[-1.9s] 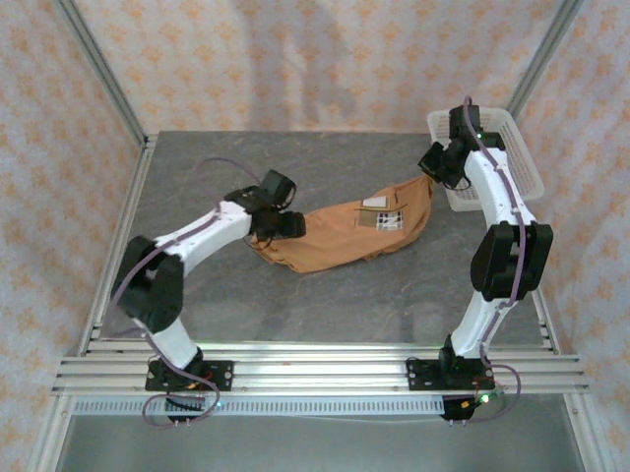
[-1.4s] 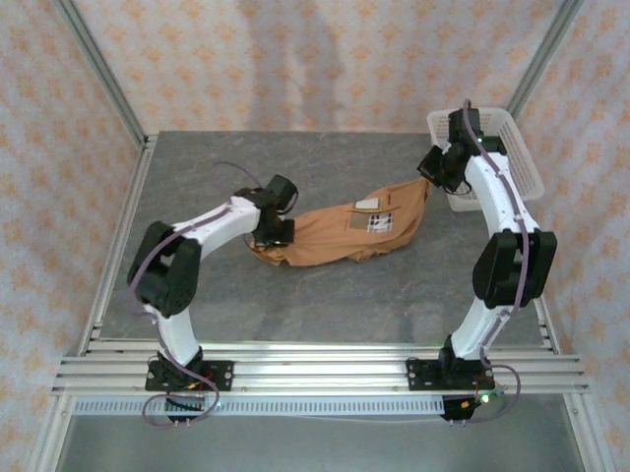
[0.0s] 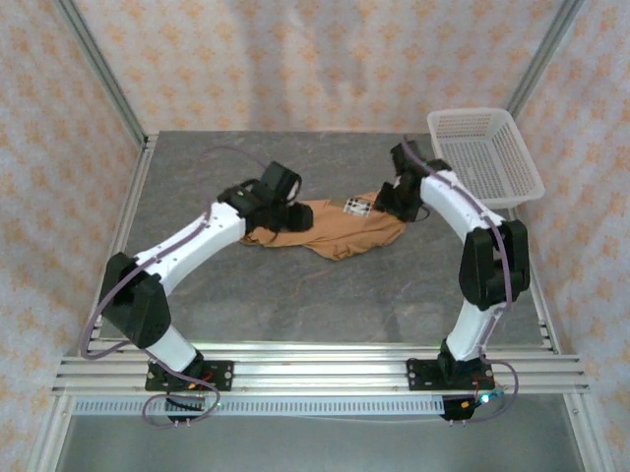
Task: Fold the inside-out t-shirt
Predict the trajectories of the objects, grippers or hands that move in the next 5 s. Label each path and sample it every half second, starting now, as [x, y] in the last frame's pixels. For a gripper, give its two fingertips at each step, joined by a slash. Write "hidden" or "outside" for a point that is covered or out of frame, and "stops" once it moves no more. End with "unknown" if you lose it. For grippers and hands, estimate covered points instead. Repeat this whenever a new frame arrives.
orange t-shirt: [330, 223] [329, 224] [326, 224] [323, 221] [321, 229] [358, 234] [353, 234] [356, 237] [363, 246] stops
robot's left gripper: [292, 221]/[307, 220] [303, 252]/[313, 251] [322, 254]/[337, 251] [326, 254]/[327, 254] [298, 209]/[299, 209] [330, 251]/[351, 249] [353, 251]/[378, 246] [353, 245]/[354, 245] [342, 258]/[342, 257] [330, 255]/[336, 254] [326, 263]/[329, 263]
robot's right gripper: [380, 210]/[392, 215] [347, 241]/[356, 244] [352, 240]/[352, 240] [358, 235]/[358, 235] [384, 216]/[384, 216] [372, 211]/[372, 211] [371, 205]/[371, 205] [388, 204]/[388, 204] [380, 209]/[383, 210] [350, 238]/[355, 240] [342, 240]/[349, 244]

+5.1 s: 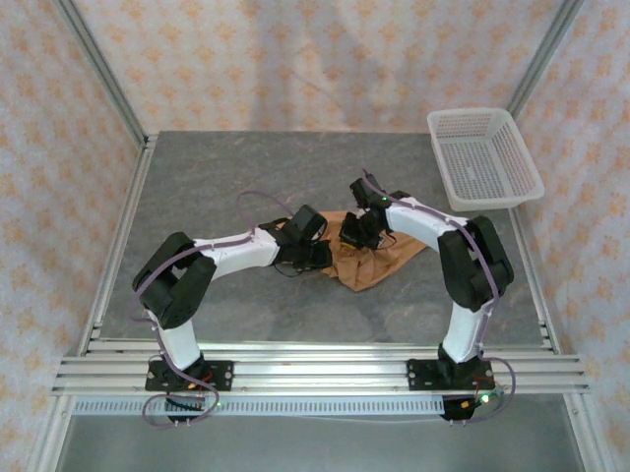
orange t-shirt: [359, 246] [359, 246] [360, 244] [354, 243] [354, 243] [349, 238] [345, 233] [337, 241] [338, 241] [333, 240] [322, 238]
robot's left gripper: [326, 263]/[329, 263] [331, 257]/[331, 257] [329, 257]/[329, 257] [331, 247]/[331, 247] [330, 248]/[330, 248] [327, 249]/[328, 249] [277, 244]/[277, 243] [289, 239]/[289, 239] [322, 244]/[328, 243] [328, 251]/[340, 248] [310, 242]/[319, 238]
robot's right gripper: [345, 243]/[345, 243] [349, 235]/[349, 235] [355, 210]/[355, 210] [380, 221]/[385, 223] [371, 234]/[376, 236] [368, 241]/[371, 242] [405, 199]/[405, 199] [404, 248]/[410, 251] [394, 243]/[401, 247] [395, 226]/[395, 226] [414, 203]/[414, 204]

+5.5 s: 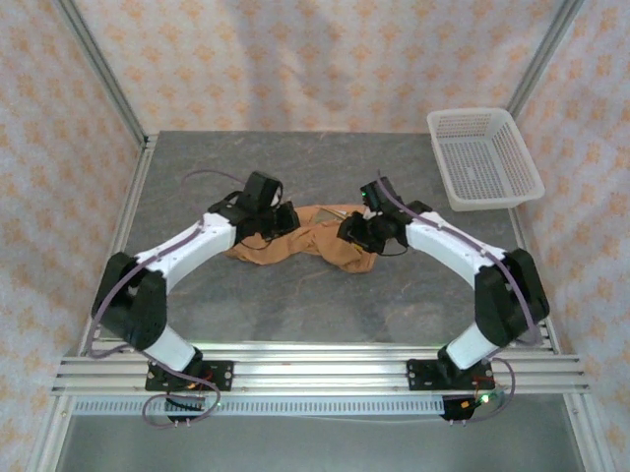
robot's left gripper: [296, 225]/[297, 224] [275, 240]/[277, 238] [316, 246]/[322, 243] [326, 238]/[332, 234] [327, 235]/[335, 230] [327, 238]/[336, 232] [333, 203]/[333, 202] [339, 193]/[339, 193] [341, 197]/[342, 197] [338, 185]/[338, 185] [361, 200]/[361, 200]
robot's right gripper: [341, 236]/[353, 242] [320, 241]/[330, 243] [349, 236]/[349, 236] [346, 239]/[346, 239] [346, 238]/[346, 238] [346, 237]/[346, 237] [367, 225]/[367, 225] [366, 207]/[375, 213] [342, 208]/[353, 219] [367, 225]/[367, 225] [387, 240]/[390, 242]

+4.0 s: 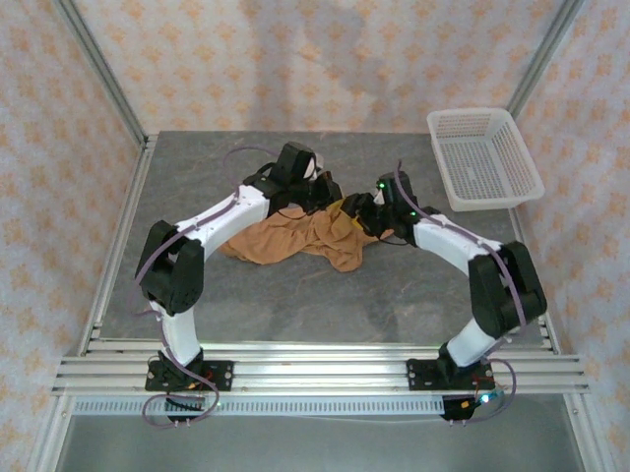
orange t-shirt: [306, 233] [306, 233] [306, 234] [306, 234] [304, 233] [305, 233] [308, 234] [315, 235] [325, 236] [335, 237] [364, 221]
robot's left gripper: [341, 197]/[342, 197] [337, 185]/[337, 185] [360, 200]/[361, 200] [340, 203]/[360, 190] [299, 241]/[317, 228] [277, 240]/[292, 225] [276, 241]/[291, 226] [238, 224]/[249, 217] [240, 281]/[255, 271] [246, 277]/[248, 275] [213, 169]/[214, 168]
robot's right gripper: [342, 209]/[353, 219] [366, 225]/[366, 225] [387, 240]/[390, 243] [373, 218]/[375, 219] [370, 232]/[378, 235] [387, 206]/[387, 206] [402, 248]/[402, 248] [431, 218]/[431, 218] [425, 217]/[425, 217] [421, 216]/[421, 216] [452, 154]/[452, 154]

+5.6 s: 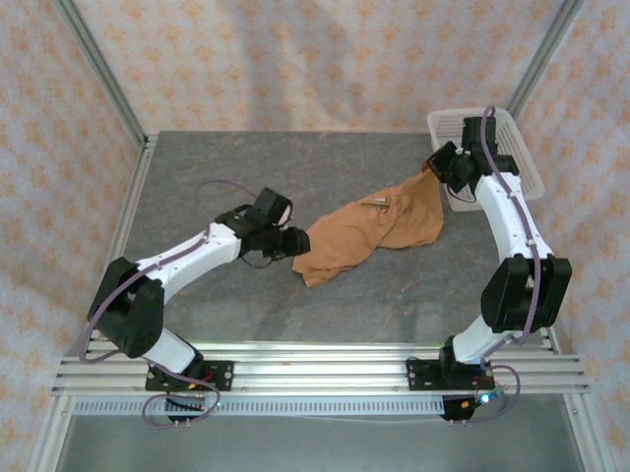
orange t-shirt: [371, 226] [371, 220] [372, 213] [367, 210] [354, 212] [342, 216] [339, 215] [340, 213] [346, 204] [342, 208] [335, 217]
robot's left gripper: [295, 250]/[307, 247] [304, 277]/[317, 276] [310, 267]/[311, 267] [240, 177]/[241, 177] [230, 185]/[231, 185] [229, 203]/[235, 199] [228, 239]/[242, 231] [244, 260]/[258, 255] [236, 191]/[237, 191] [141, 130]/[141, 130] [190, 161]/[190, 161]
robot's right gripper: [434, 167]/[434, 167] [433, 166]/[433, 166] [432, 165]/[432, 165] [484, 131]/[484, 131] [467, 132]/[467, 132] [439, 172]/[439, 172] [425, 169]/[425, 169] [418, 170]/[418, 170] [422, 162]/[422, 162] [492, 95]/[492, 95] [452, 114]/[452, 114]

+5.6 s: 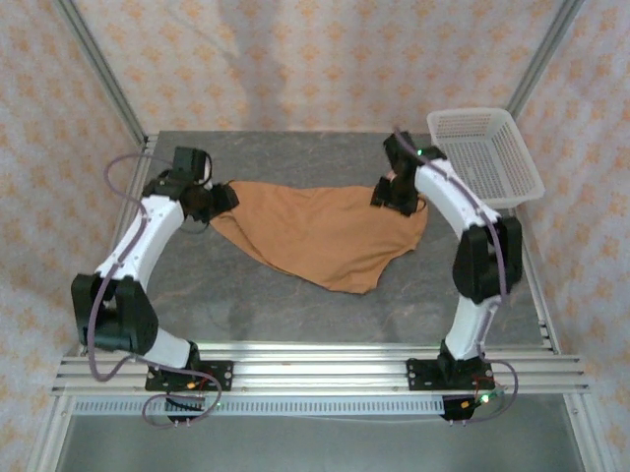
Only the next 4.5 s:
robot's left gripper: [219, 209]/[233, 202] [235, 255]/[251, 247] [236, 255]/[251, 247] [251, 231]/[269, 223] [301, 225]/[321, 222] [324, 219]/[344, 221] [327, 221]/[350, 227] [337, 221]/[337, 221] [344, 191]/[344, 191] [345, 196]/[346, 196]
robot's right gripper: [380, 206]/[397, 211] [370, 279]/[387, 284] [368, 271]/[368, 271] [400, 178]/[400, 178] [402, 188]/[402, 188] [410, 203]/[410, 203] [408, 195]/[408, 195] [407, 195]/[407, 195] [405, 189]/[412, 193] [369, 214]/[370, 215]

